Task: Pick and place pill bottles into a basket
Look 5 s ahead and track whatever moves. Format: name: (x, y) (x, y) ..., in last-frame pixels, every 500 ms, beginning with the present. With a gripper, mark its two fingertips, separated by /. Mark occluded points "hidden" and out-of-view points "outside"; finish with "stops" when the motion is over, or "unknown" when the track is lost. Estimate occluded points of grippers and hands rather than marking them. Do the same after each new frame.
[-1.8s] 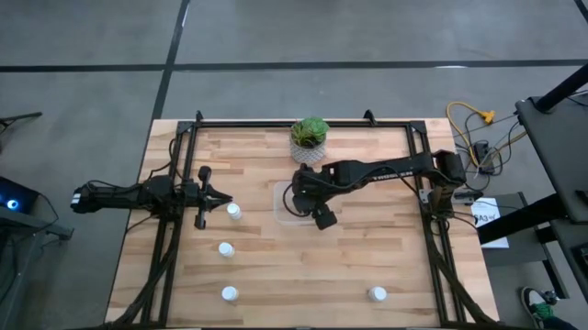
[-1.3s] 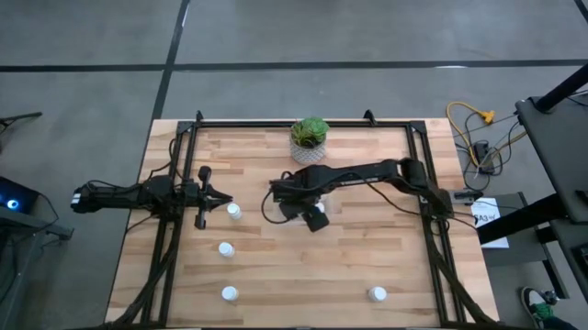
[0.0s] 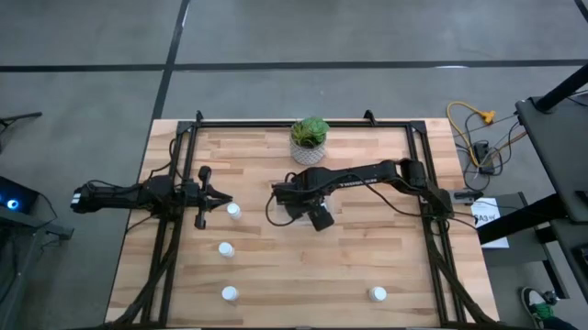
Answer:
robot's right gripper: (313, 211)/(309, 202) (315, 209)/(311, 200) (308, 220)/(303, 211) (319, 242)/(313, 232) (350, 263)/(344, 252) (371, 287)/(366, 274) (379, 306)/(374, 292) (380, 300)/(377, 286) (381, 305)/(375, 286) (381, 304)/(376, 286) (380, 300)/(376, 288)

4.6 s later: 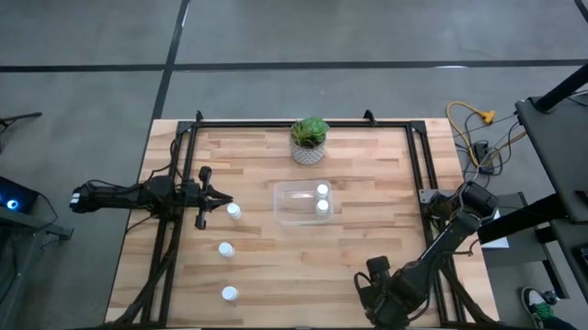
robot's right gripper: (381, 303)/(376, 286) (379, 297)/(375, 288) (355, 267)/(352, 259) (333, 232)/(329, 223) (319, 202)/(316, 194) (309, 192)/(306, 184) (307, 194)/(304, 187) (310, 197)/(307, 190) (308, 198)/(306, 191) (310, 198)/(306, 185) (300, 199)/(295, 184)

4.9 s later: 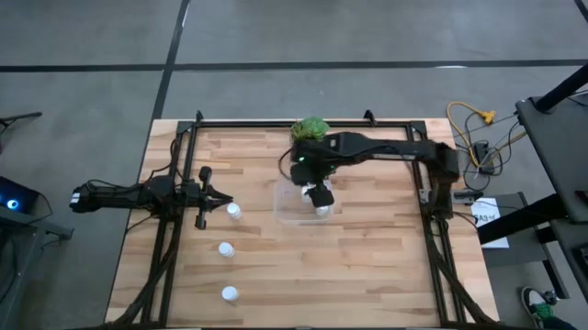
robot's left gripper: (232, 199)/(232, 200) (233, 199)/(232, 200) (233, 199)/(232, 200) (233, 199)/(232, 200) (233, 199)/(232, 200) (233, 199)/(232, 200) (233, 199)/(233, 200) (233, 199)/(233, 200) (233, 198)/(233, 199) (228, 190)/(228, 191) (231, 185)/(231, 191)
robot's right gripper: (305, 194)/(301, 179) (314, 208)/(309, 192) (357, 198)/(355, 180) (369, 193)/(367, 179) (372, 190)/(372, 190) stops

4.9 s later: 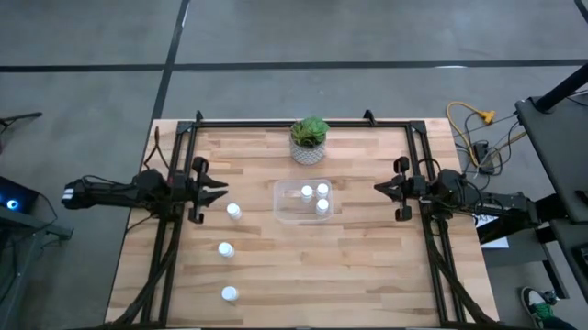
robot's left gripper: (229, 186)/(229, 190) (240, 184)/(239, 192) (248, 185)/(248, 193) (248, 182)/(248, 198) (247, 190)/(245, 207) (249, 195)/(247, 211) (247, 201)/(245, 216) (240, 202)/(238, 217) (240, 203)/(239, 216) (240, 204)/(239, 212) (252, 197)/(250, 205)

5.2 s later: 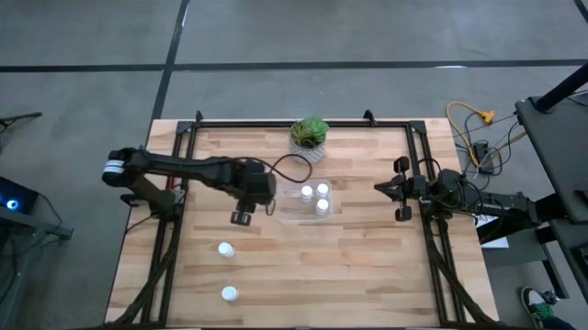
robot's left gripper: (260, 194)/(257, 203) (277, 186)/(274, 194) (288, 185)/(285, 193) (296, 189)/(292, 196) (296, 188)/(292, 196) (295, 190)/(292, 197) (295, 183)/(291, 193) (295, 182)/(291, 194) (297, 183)/(293, 195) (292, 197)/(287, 211) (270, 254)/(263, 268)

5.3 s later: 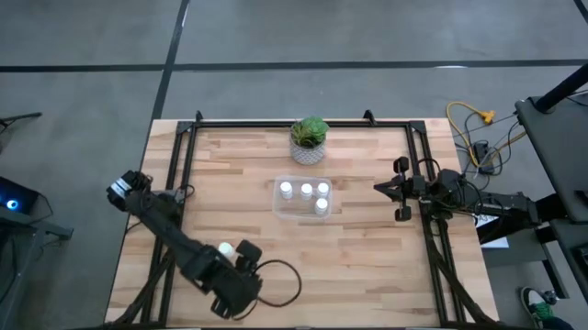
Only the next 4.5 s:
robot's left gripper: (256, 278)/(248, 293) (243, 289)/(236, 305) (238, 291)/(232, 306) (236, 292)/(230, 308) (232, 286)/(228, 302) (233, 287)/(229, 302) (235, 288)/(230, 303) (236, 287)/(232, 302) (236, 290)/(233, 300) (241, 285)/(237, 294)

